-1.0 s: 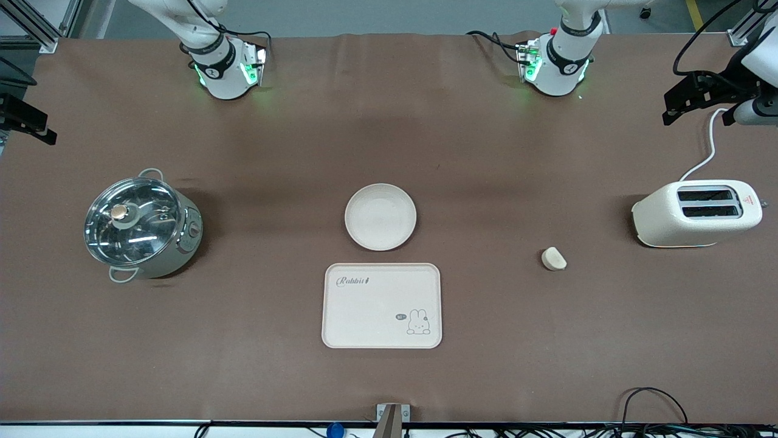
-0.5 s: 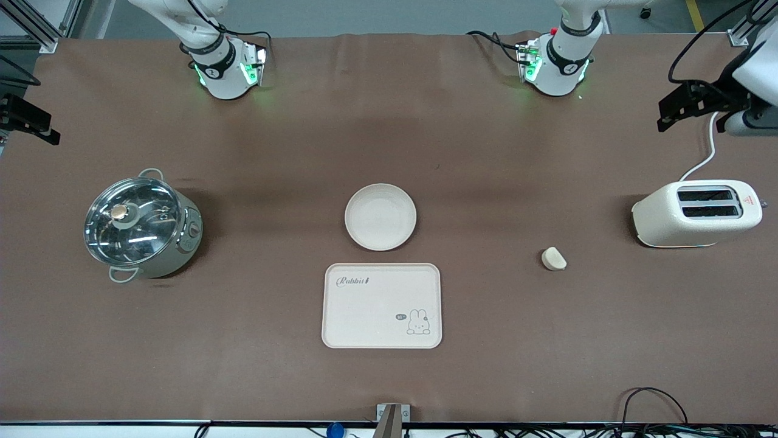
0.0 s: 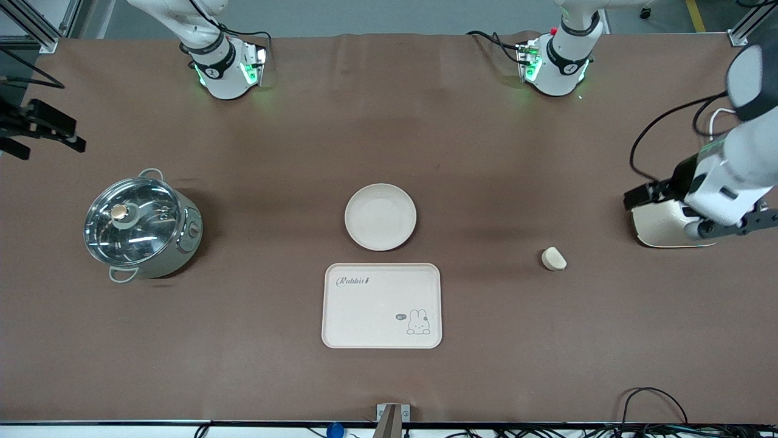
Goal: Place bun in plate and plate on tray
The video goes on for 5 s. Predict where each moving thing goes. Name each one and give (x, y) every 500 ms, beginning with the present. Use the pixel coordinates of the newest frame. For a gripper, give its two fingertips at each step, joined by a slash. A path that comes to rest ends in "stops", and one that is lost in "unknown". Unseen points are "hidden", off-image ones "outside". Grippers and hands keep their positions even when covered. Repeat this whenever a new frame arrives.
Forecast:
small white bun: (553, 258) (553, 258) (553, 258) (520, 251) (479, 241) (412, 214) (399, 217) hidden (401, 214) (403, 250) (399, 281)
round cream plate: (381, 217) (381, 217) (381, 217) (381, 217) (381, 217) (381, 217) (380, 216) (381, 214) (383, 229) (382, 264) (377, 295)
robot's left gripper: (627, 206)/(671, 198) (574, 254)/(603, 237) (549, 272)/(572, 255) (542, 267)/(551, 259) (474, 251)/(480, 245) (396, 213)/(404, 205) (386, 222)/(399, 206) (412, 233)/(434, 207) (531, 223)/(568, 203) (635, 188)/(686, 180) (659, 145)/(714, 142)
robot's right gripper: (32, 155)/(84, 149) (132, 180)/(174, 178) (239, 184)/(273, 189) (288, 185)/(317, 190) (322, 192)/(349, 197) (339, 196)/(358, 201) (345, 199)/(353, 201) (350, 200)/(351, 201) (365, 197)/(367, 197) (352, 242)/(353, 242) (345, 278)/(346, 278)

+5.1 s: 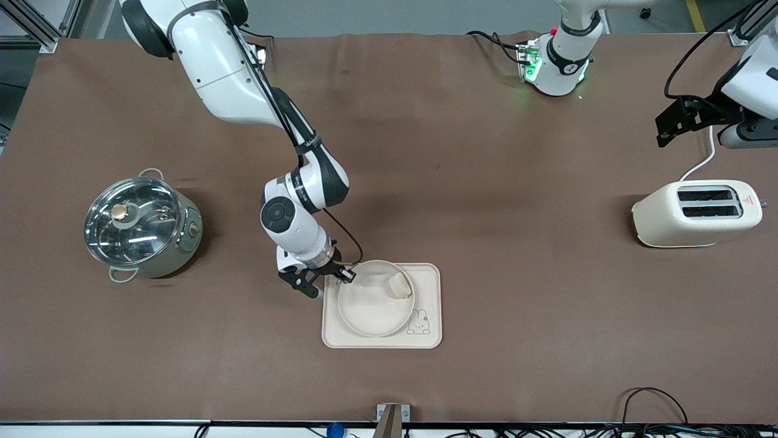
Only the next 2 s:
robot's right gripper: (345, 280)/(346, 281) (343, 283)/(347, 286) (326, 281)/(351, 294) (201, 232)/(240, 243) (51, 160)/(101, 164)

